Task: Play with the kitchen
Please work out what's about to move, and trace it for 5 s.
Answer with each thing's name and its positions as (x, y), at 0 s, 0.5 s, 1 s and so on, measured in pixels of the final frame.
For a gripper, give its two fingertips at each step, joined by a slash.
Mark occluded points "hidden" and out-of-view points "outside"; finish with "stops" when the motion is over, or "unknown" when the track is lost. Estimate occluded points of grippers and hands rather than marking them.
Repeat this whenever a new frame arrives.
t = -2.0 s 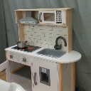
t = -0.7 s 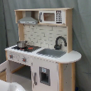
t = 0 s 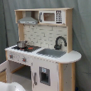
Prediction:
white robot gripper: outside (0, 50)/(2, 58) (0, 51)/(4, 59) (2, 52)/(7, 61) (5, 53)/(10, 62) (8, 54)/(13, 62) (11, 55)/(16, 63) (13, 55)/(18, 63) (14, 55)/(19, 63) (16, 56)/(21, 64) (17, 56)/(22, 65)

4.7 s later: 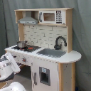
white robot gripper: (16, 57)/(21, 65) (17, 56)/(22, 64) (19, 56)/(24, 64) (20, 56)/(25, 63) (22, 56)/(26, 62) (23, 57)/(26, 61) (23, 58)/(26, 61) (23, 58)/(26, 61) (23, 59)/(26, 61) (23, 59)/(26, 60) (22, 60)/(26, 60)

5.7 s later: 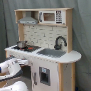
white robot gripper: (22, 60)/(27, 60) (19, 59)/(24, 61) (16, 59)/(22, 63) (11, 55)/(18, 59) (4, 51)/(12, 55) (0, 48)/(7, 52) outside outside outside outside outside

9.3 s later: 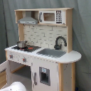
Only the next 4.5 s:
white oven door with window: (2, 77) (4, 78) (8, 79) (13, 79) (17, 79) (18, 78) (19, 78) (20, 77) stops
white robot gripper: outside outside outside outside (15, 70)/(16, 81) (17, 70)/(17, 80) (18, 69)/(19, 80) (18, 69)/(18, 79) (14, 68)/(15, 77) (11, 67)/(12, 76)

